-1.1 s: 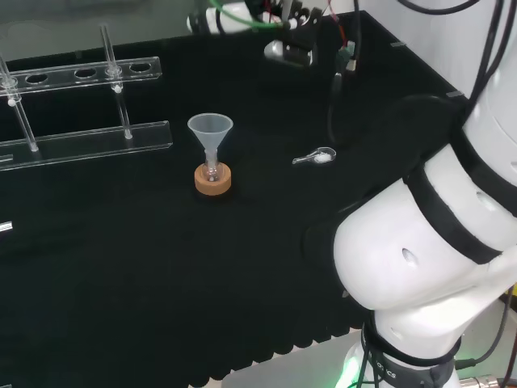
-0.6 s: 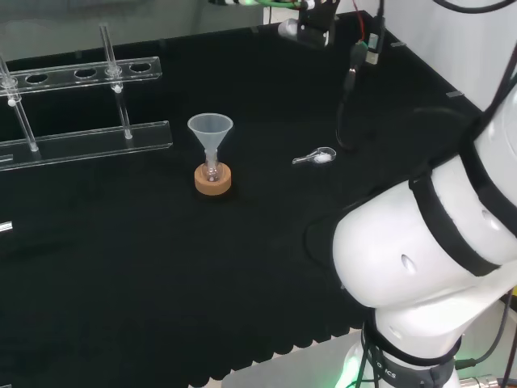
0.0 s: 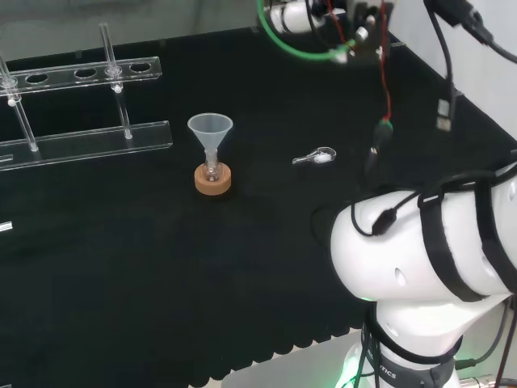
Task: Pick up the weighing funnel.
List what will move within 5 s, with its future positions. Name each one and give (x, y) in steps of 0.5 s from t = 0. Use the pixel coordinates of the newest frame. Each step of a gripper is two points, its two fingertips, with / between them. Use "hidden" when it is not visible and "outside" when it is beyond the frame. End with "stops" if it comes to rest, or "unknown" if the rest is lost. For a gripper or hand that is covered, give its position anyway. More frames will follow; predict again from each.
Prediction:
robot gripper: (263, 19)/(272, 0) (302, 68)/(309, 34) (341, 118)/(345, 69) (329, 135)/(330, 90) (322, 145)/(323, 102) (318, 152)/(321, 112) (315, 160)/(318, 122) (310, 169)/(314, 134) (306, 172)/(310, 136) (303, 171)/(307, 136) (311, 169)/(316, 142)

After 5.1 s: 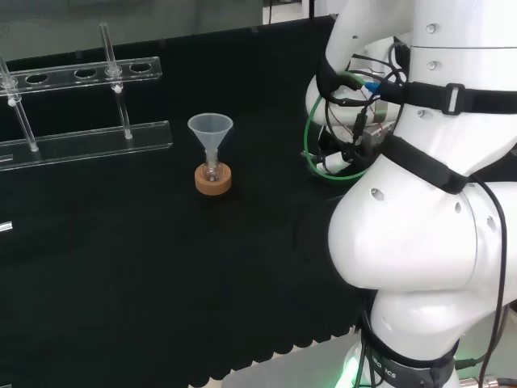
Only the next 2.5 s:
clear glass weighing funnel: (323, 158) (327, 158) (328, 144) (325, 123) (307, 90) (292, 74)
robot gripper: (313, 169)/(318, 143) (323, 169)/(325, 150) (326, 155)/(327, 137) (324, 133)/(325, 116) (308, 99)/(309, 82) (293, 82)/(294, 66)

